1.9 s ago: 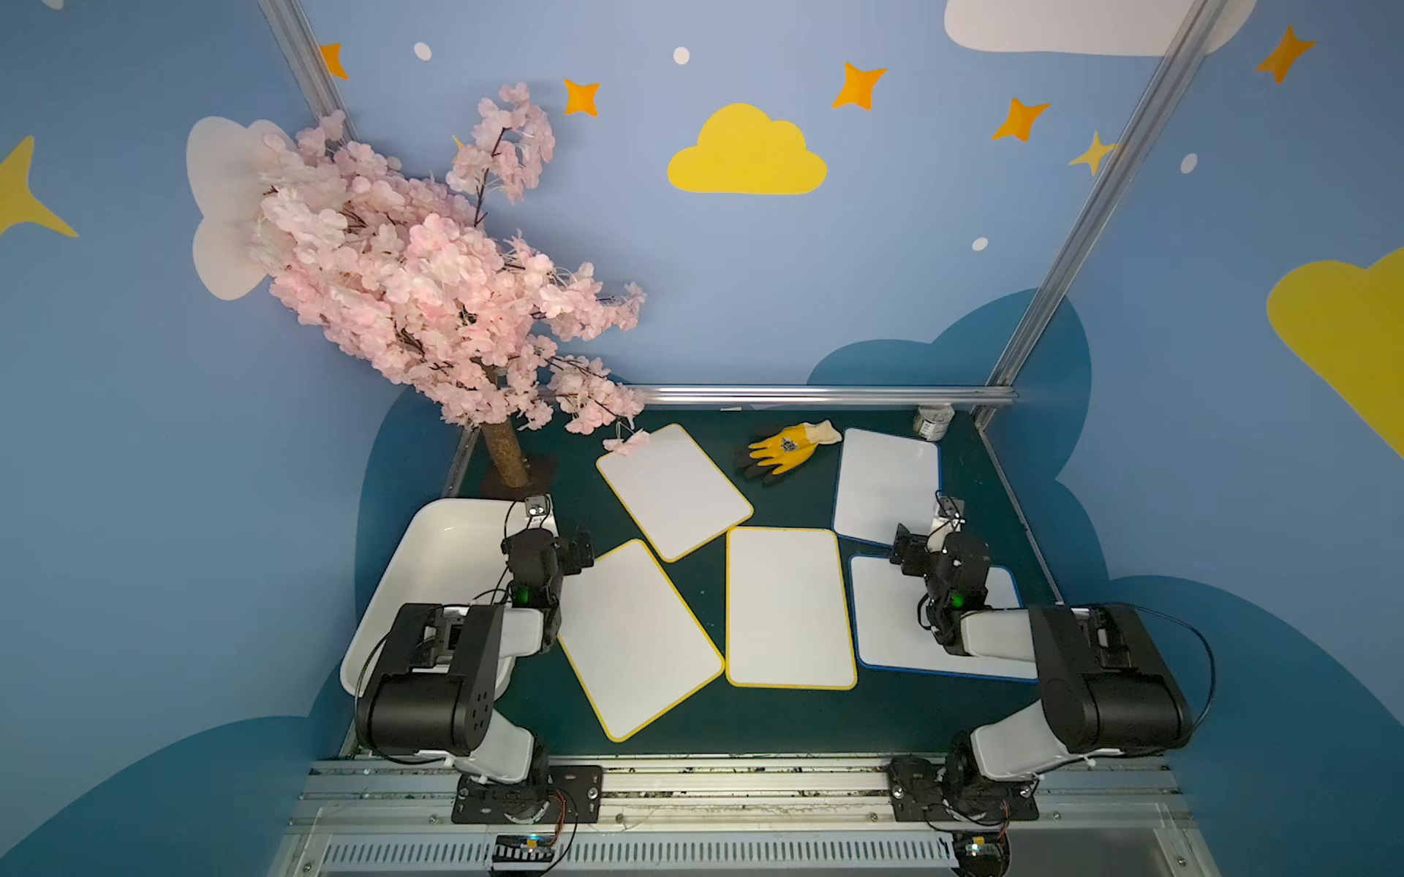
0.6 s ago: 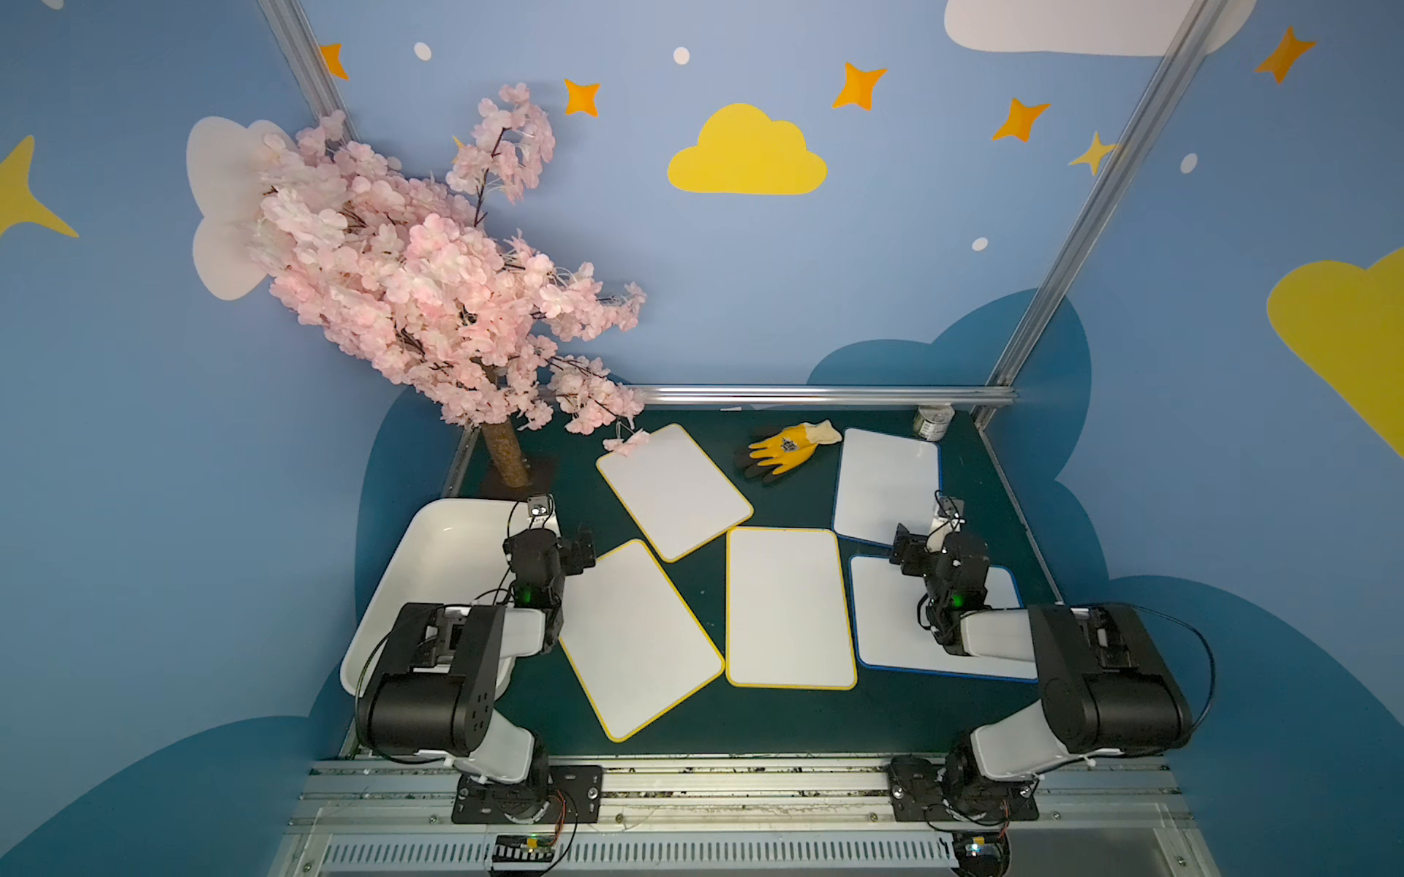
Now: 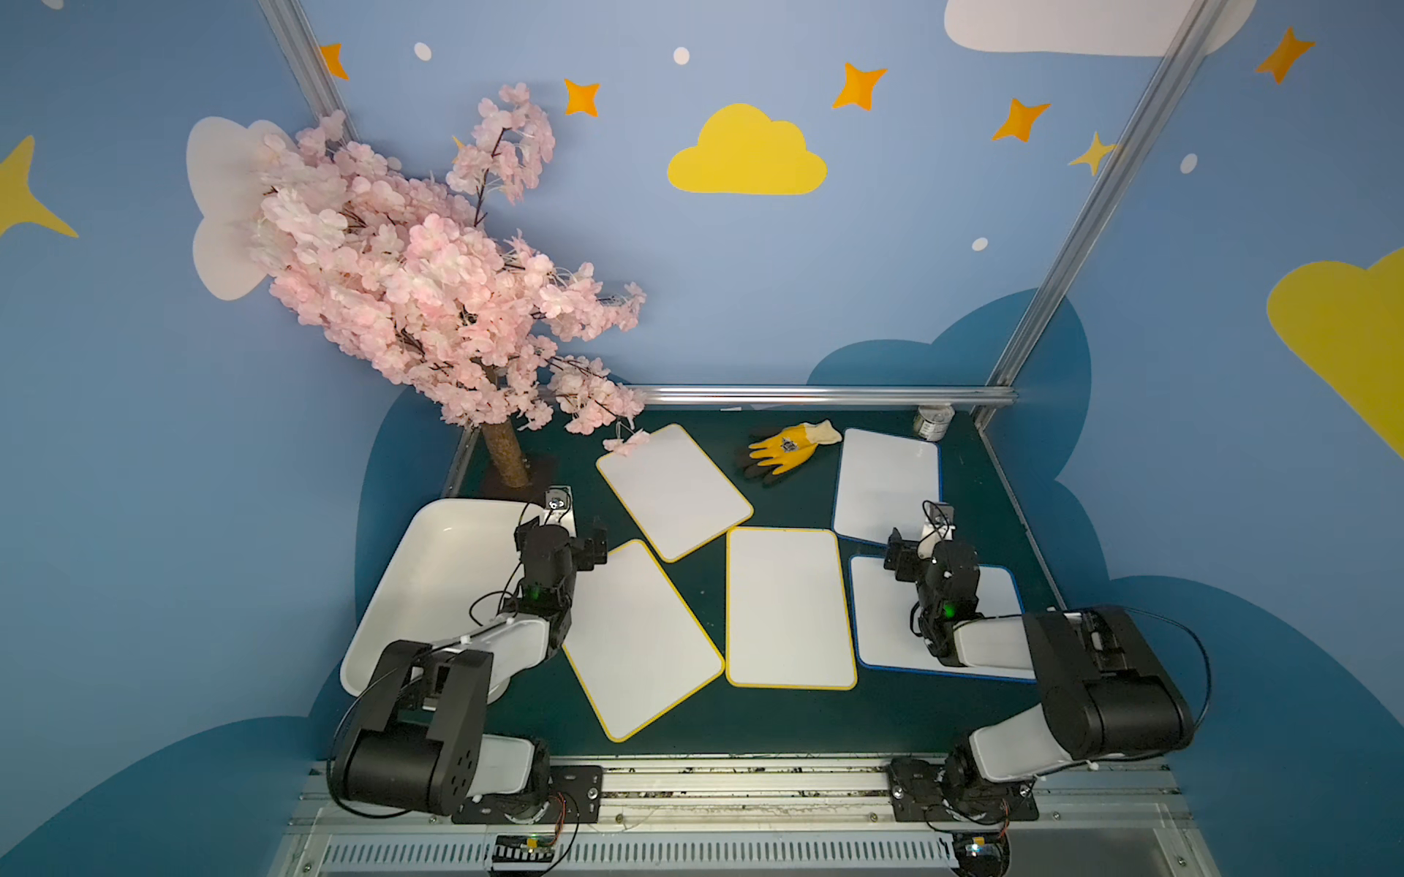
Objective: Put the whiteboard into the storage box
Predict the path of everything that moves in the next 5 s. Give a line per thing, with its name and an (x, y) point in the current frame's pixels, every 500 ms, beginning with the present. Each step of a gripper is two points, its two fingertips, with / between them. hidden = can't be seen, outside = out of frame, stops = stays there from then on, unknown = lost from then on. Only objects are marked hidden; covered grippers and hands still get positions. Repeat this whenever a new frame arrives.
robot's left gripper: (540, 520)/(595, 520) (589, 492)/(646, 502) (641, 531)/(695, 537) (687, 561)/(737, 561) (710, 567)/(758, 562) (719, 582)/(767, 574) stops
robot's right gripper: (897, 529)/(946, 534) (899, 506)/(951, 513) (861, 509)/(909, 519) (836, 528)/(879, 543) (815, 541)/(856, 555) (811, 562)/(852, 575) (808, 571)/(848, 585) (803, 577)/(844, 590) (805, 568)/(841, 590) (821, 553)/(842, 590) (830, 544)/(842, 585)

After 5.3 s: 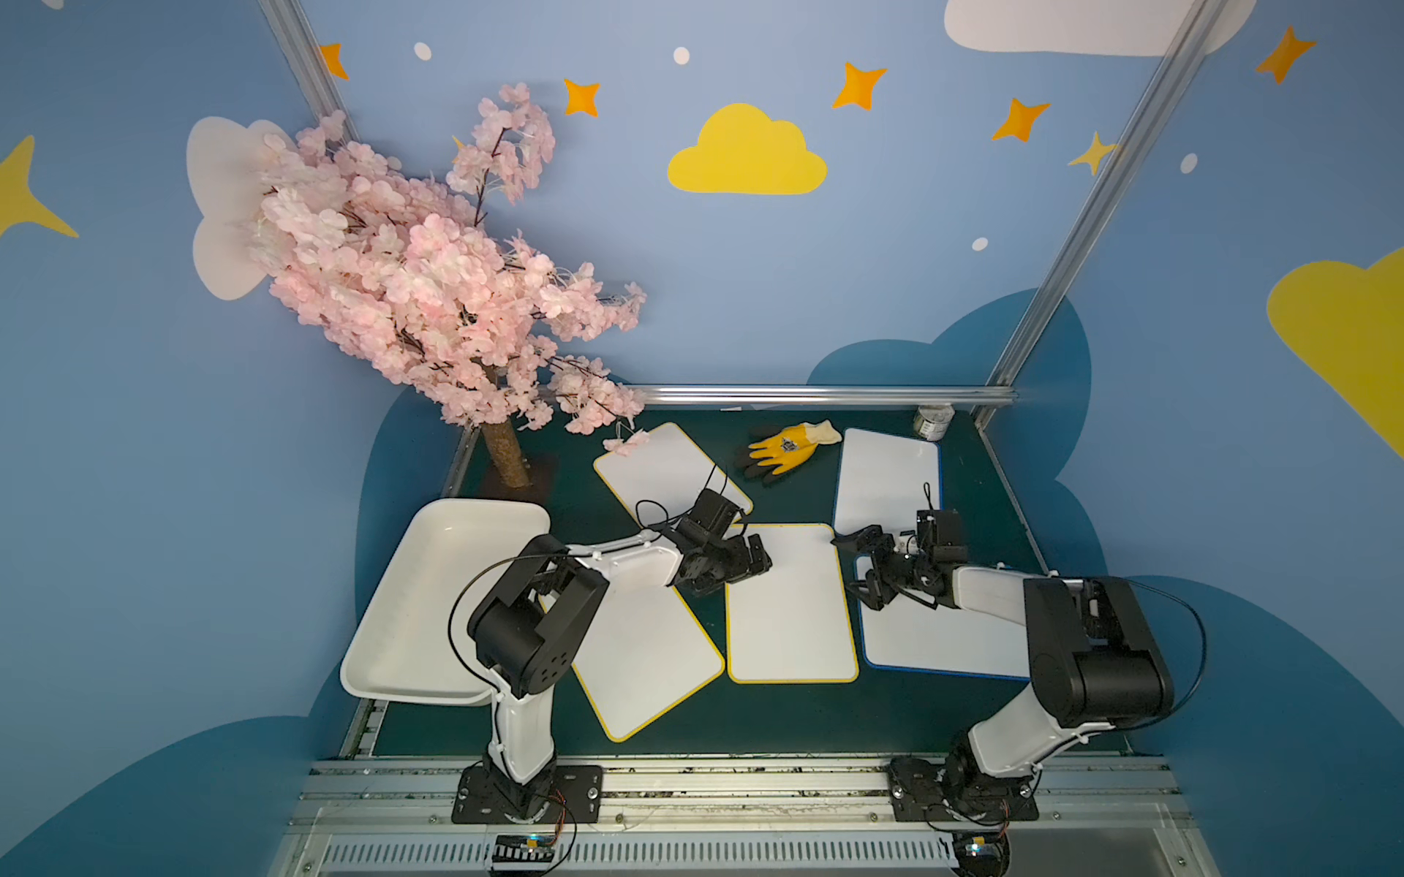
robot's right gripper: (831, 544)/(842, 585) (813, 555)/(843, 582) (802, 573)/(841, 584) (817, 554)/(842, 584) (829, 545)/(843, 581) (814, 559)/(843, 582) (805, 573)/(841, 585) (821, 556)/(843, 584) (831, 550)/(842, 583) (812, 566)/(842, 587) (805, 579)/(843, 589)

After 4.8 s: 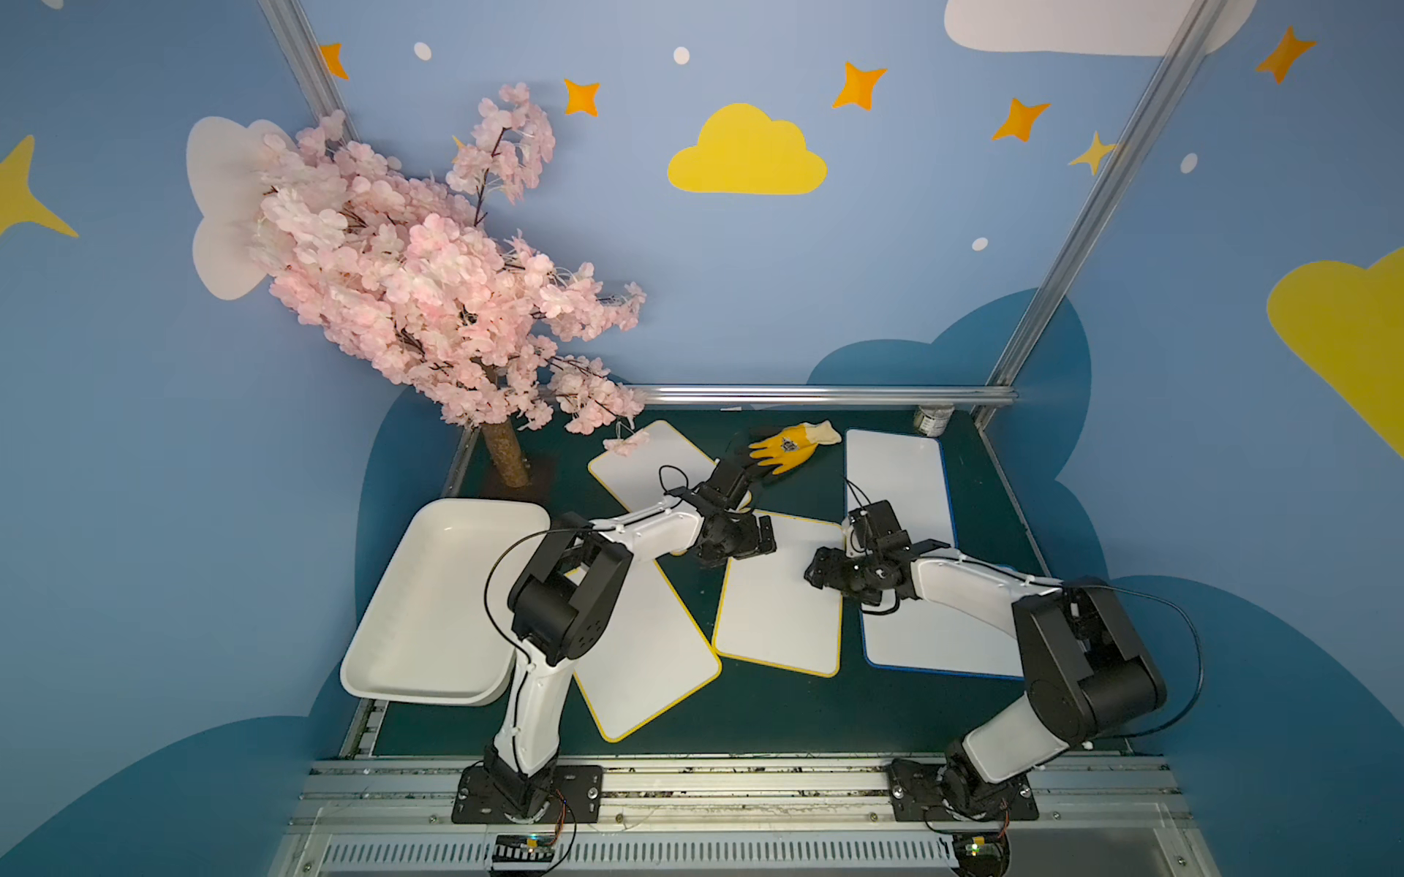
robot's right gripper: (806, 576)/(842, 589) (804, 581)/(843, 589) (806, 571)/(840, 589) (825, 568)/(841, 604) (829, 573)/(840, 609) (828, 571)/(856, 595) (822, 596)/(863, 610) (807, 603)/(848, 618) stops

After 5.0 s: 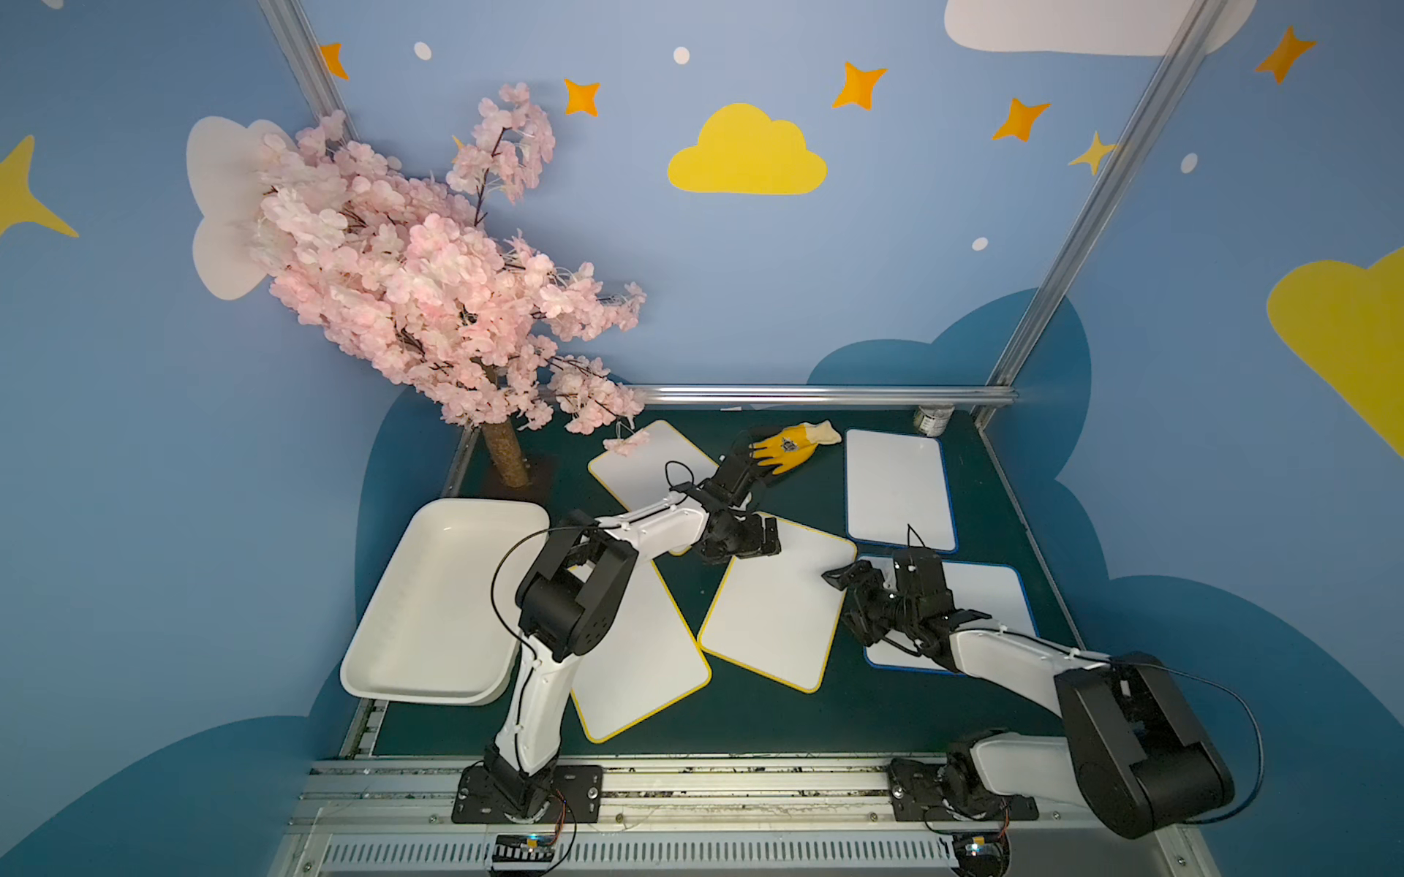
yellow-edged whiteboard: (779, 601) (779, 603) (782, 598) (783, 594) (781, 594) (780, 585) (785, 583) (800, 572) (816, 548) (815, 521) (807, 487)
robot's left gripper: (733, 558)/(779, 551) (736, 557)/(781, 548) (736, 557)/(780, 547) (736, 557)/(780, 547) (736, 557)/(780, 546) (736, 557)/(779, 546) (735, 557)/(779, 546) (719, 559)/(766, 551) (683, 534)/(735, 530) (668, 566)/(713, 543) (687, 568)/(706, 526)
robot's right gripper: (823, 577)/(838, 614) (828, 583)/(840, 619) (829, 578)/(839, 604) (827, 573)/(836, 591) (820, 580)/(826, 589) (817, 567)/(818, 569) (822, 566)/(823, 567) (832, 550)/(833, 551) (844, 533)/(846, 534) (847, 504)/(849, 505) (837, 474)/(838, 475)

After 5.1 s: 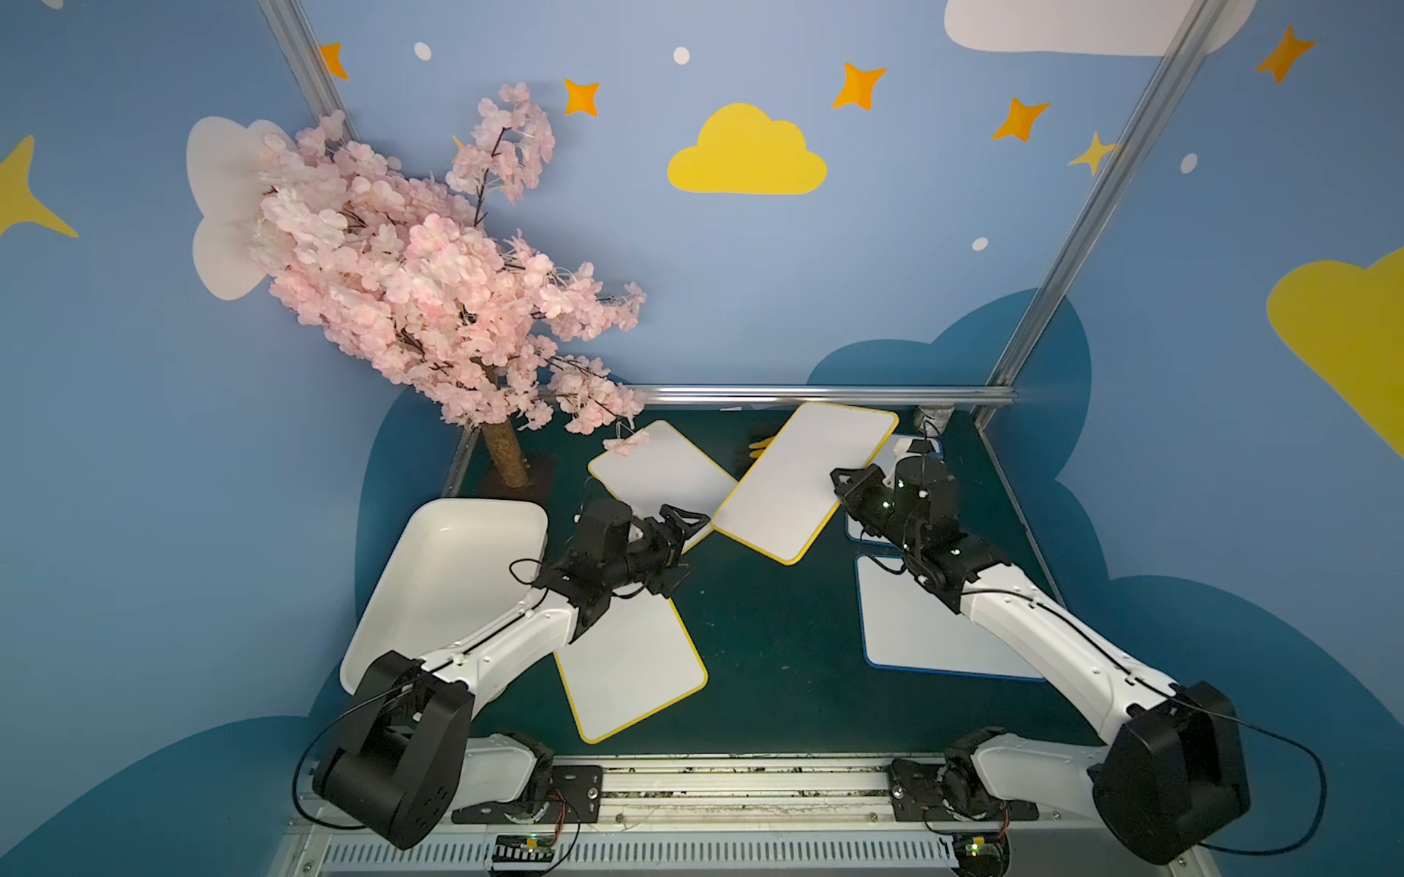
yellow-edged whiteboard: (805, 480) (801, 474) (793, 470) (786, 471) (771, 476) (719, 495) (638, 512) (565, 513) (497, 509) (447, 530) (446, 552)
robot's left gripper: (694, 564)/(708, 521) (720, 537)/(720, 502) (734, 515)/(731, 497) (731, 502)/(730, 498) (725, 502)/(725, 500) (686, 522)/(686, 520) (602, 548)/(603, 546) (548, 535)/(549, 532) (483, 531)/(484, 528) (429, 549)/(430, 546) (436, 569)/(436, 566)
robot's right gripper: (837, 470)/(838, 472) (833, 473)/(834, 474) (826, 469)/(827, 471) (820, 473)/(820, 475) (808, 471)/(808, 482) (786, 479)/(800, 508) (780, 493)/(809, 509) (762, 498)/(796, 504) (746, 504)/(780, 507) (739, 503)/(773, 504) (735, 506)/(768, 508)

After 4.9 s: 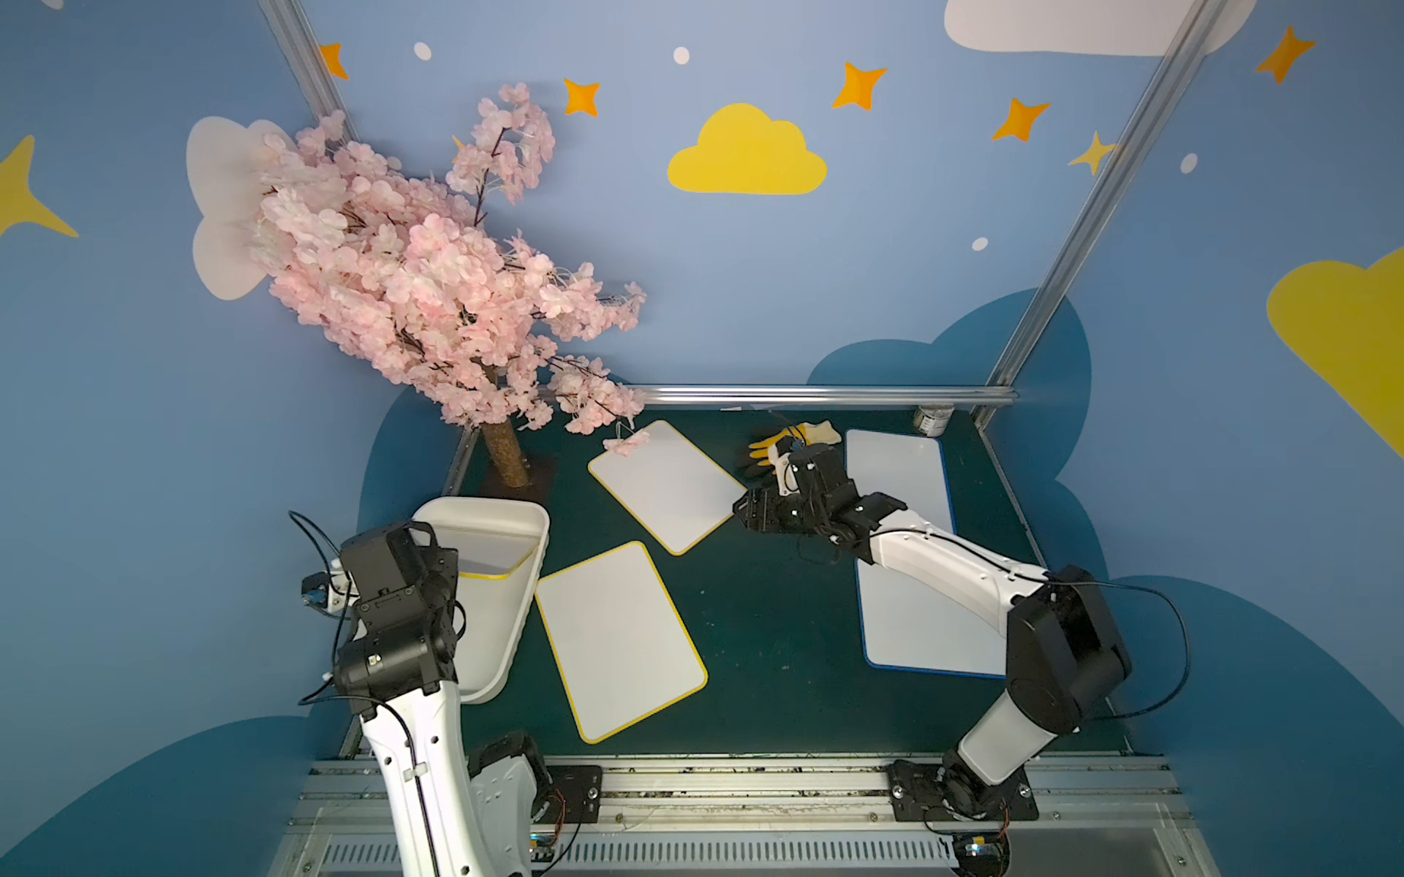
yellow-edged whiteboard: (445, 550) (450, 557) (456, 562) (462, 570) (463, 580) (461, 588) stops
robot's left gripper: (433, 567)/(433, 564) (445, 576)/(446, 573) (451, 583)/(451, 567) (462, 605)/(464, 561) (443, 622)/(451, 567) (423, 632)/(439, 570) (424, 655)/(446, 592) (424, 668)/(447, 604) (480, 590)/(530, 548) (564, 600)/(621, 582) (629, 616)/(683, 605)
robot's right gripper: (735, 507)/(769, 508) (732, 505)/(765, 506) (726, 506)/(757, 508) (730, 513)/(760, 514) (731, 525)/(761, 526) (727, 538)/(758, 539) (716, 544)/(747, 543) (715, 547)/(747, 546) (726, 553)/(761, 552) (729, 552)/(765, 553) (758, 543)/(792, 552)

